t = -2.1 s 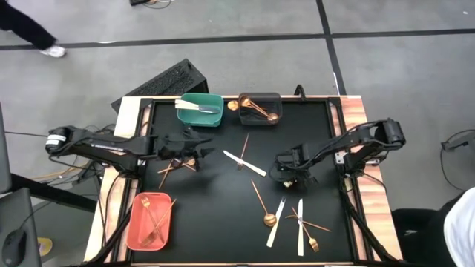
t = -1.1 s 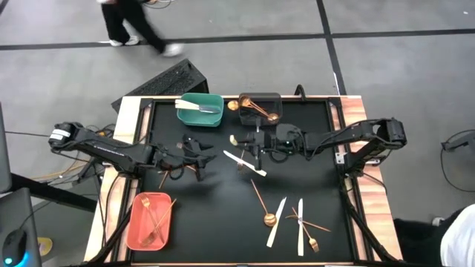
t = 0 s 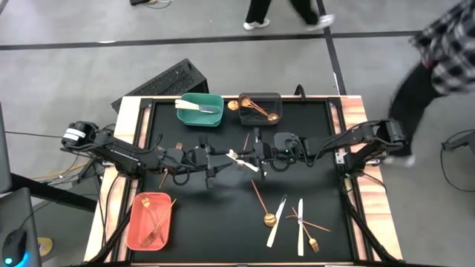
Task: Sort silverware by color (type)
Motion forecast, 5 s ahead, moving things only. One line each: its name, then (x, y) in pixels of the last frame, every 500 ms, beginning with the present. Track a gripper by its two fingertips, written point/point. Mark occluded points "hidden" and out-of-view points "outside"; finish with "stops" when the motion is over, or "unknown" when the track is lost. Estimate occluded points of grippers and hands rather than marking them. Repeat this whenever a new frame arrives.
white-handled knife: (234, 155) (234, 155) (234, 155) (232, 151) (206, 118) (200, 105) stops
left gripper: (229, 152)/(232, 163) (230, 151)/(233, 162) (231, 150)/(234, 161) (230, 152)/(232, 156) (207, 116)/(209, 118) (200, 102)/(203, 105) (193, 102)/(198, 106) (186, 102)/(193, 106) (193, 114)/(199, 120) (209, 134)/(213, 144) (222, 145)/(225, 155)
right gripper: (234, 156)/(234, 154) (234, 156)/(234, 154) (234, 156)/(234, 154) (232, 156)/(233, 150) (237, 152)/(238, 143) (239, 149)/(239, 139) (238, 147)/(239, 137) (238, 145)/(238, 136) (246, 150)/(246, 141) (259, 161)/(259, 151) (269, 165)/(268, 155)

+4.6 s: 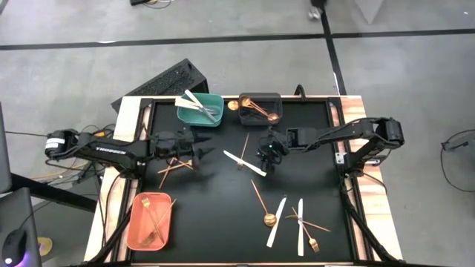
copper fork: (308, 222) (308, 222) (308, 222) (308, 222) (308, 222) (308, 223) (307, 225) (307, 224) (307, 220) (285, 200) (241, 176)
left gripper: (212, 138)/(215, 148) (225, 146)/(227, 157) (237, 153)/(238, 164) (240, 158)/(241, 170) (243, 165)/(243, 178) (246, 172)/(244, 185) (246, 169)/(244, 182) (246, 166)/(245, 179) (236, 162)/(239, 175) (208, 157)/(214, 167) (203, 163)/(210, 173)
right gripper: (262, 163)/(261, 154) (271, 165)/(270, 156) (280, 176)/(279, 167) (287, 205)/(284, 195) (294, 222)/(290, 211) (298, 223)/(293, 210) (295, 224)/(293, 219) (295, 222)/(295, 218) (296, 217)/(295, 213) (278, 199)/(279, 196) (238, 177)/(238, 174)

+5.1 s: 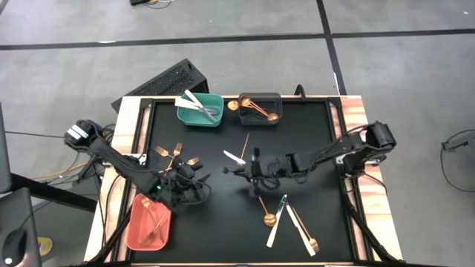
copper fork: (232, 171) (231, 171) (231, 171) (228, 170) hidden hidden hidden (146, 225) stops
left gripper: (203, 165)/(211, 174) (215, 164)/(221, 175) (226, 163)/(231, 175) (224, 166)/(227, 171) (201, 184)/(203, 186) (177, 198)/(180, 202) (162, 204)/(167, 208) (148, 209)/(154, 214) (161, 193)/(166, 198) (173, 177)/(179, 183) (180, 166)/(186, 173)
right gripper: (229, 172)/(229, 170) (228, 172)/(228, 169) (226, 171)/(226, 168) (226, 172)/(226, 166) (227, 170)/(227, 162) (227, 167)/(228, 158) (226, 165)/(227, 156) (226, 162)/(227, 154) (214, 164)/(215, 155) (202, 165)/(202, 155) (194, 166)/(194, 156)

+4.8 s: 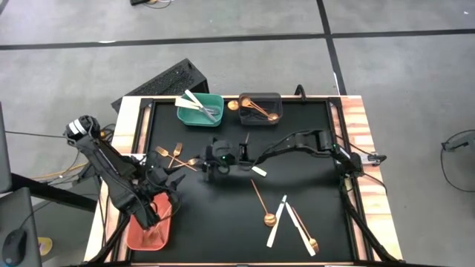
copper fork: (180, 165) (180, 165) (180, 165) (180, 165) (180, 165) (189, 167) (203, 171) (205, 179) stops
left gripper: (181, 167)/(186, 174) (179, 163)/(185, 171) (176, 160)/(183, 167) (175, 158)/(183, 165) (175, 156)/(183, 165) (177, 159)/(183, 167) (178, 161)/(184, 168) stops
right gripper: (194, 166)/(194, 156) (193, 166)/(193, 155) (192, 166)/(191, 155) (191, 165)/(190, 158) (189, 164)/(189, 161) (197, 167)/(197, 164) (209, 174)/(209, 171) (211, 181)/(211, 178) (212, 182)/(212, 179) (209, 183)/(209, 177) (207, 183)/(207, 176)

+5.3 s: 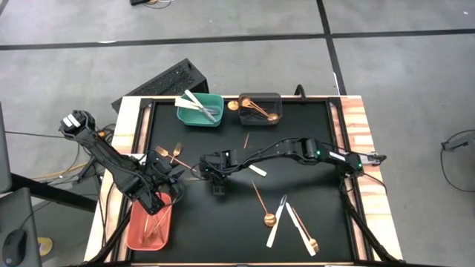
copper fork: (206, 179) (207, 179) (207, 179) (208, 179) (208, 180) (207, 180) (180, 193) (160, 208) (154, 219) stops
left gripper: (180, 163)/(186, 171) (190, 166)/(195, 174) (196, 169)/(201, 177) (201, 172)/(205, 179) (205, 175)/(208, 182) (205, 178)/(206, 181) (181, 192)/(182, 195) (163, 209)/(161, 211) (156, 219)/(153, 221) (158, 218)/(151, 223) (165, 209)/(158, 216)
right gripper: (208, 181)/(208, 177) (210, 180)/(209, 177) (210, 180)/(210, 177) (211, 180)/(210, 177) (212, 181)/(211, 177) (213, 183)/(212, 174) (228, 159)/(227, 150) (231, 154)/(231, 145) (237, 158)/(237, 149) (244, 162)/(244, 153) (244, 164)/(245, 155)

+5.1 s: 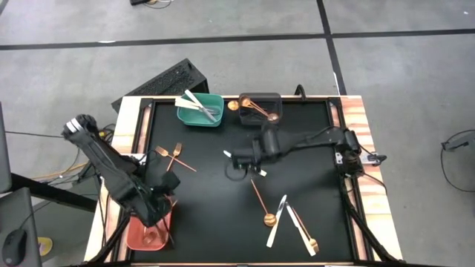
white-handled knife: (245, 163) (245, 163) (245, 163) (244, 163) (245, 152) (236, 157) (227, 167) (224, 175) (222, 169) (214, 147) (206, 125)
left gripper: (170, 200)/(164, 208) (195, 179)/(192, 187) (220, 158)/(220, 166) (221, 154)/(221, 161) (220, 150)/(222, 158) (222, 155)/(223, 165) (225, 162)/(224, 174) (226, 171)/(225, 179) (224, 167)/(223, 170) (213, 144)/(212, 147) (201, 121)/(200, 124)
right gripper: (243, 169)/(245, 160) (246, 170)/(249, 162) (249, 171)/(253, 163) (247, 167)/(249, 164) (250, 157)/(251, 154) (240, 161)/(241, 158) (229, 170)/(229, 167) (227, 178)/(227, 173) (229, 176)/(229, 170) (238, 173)/(238, 166) (247, 170)/(247, 162)

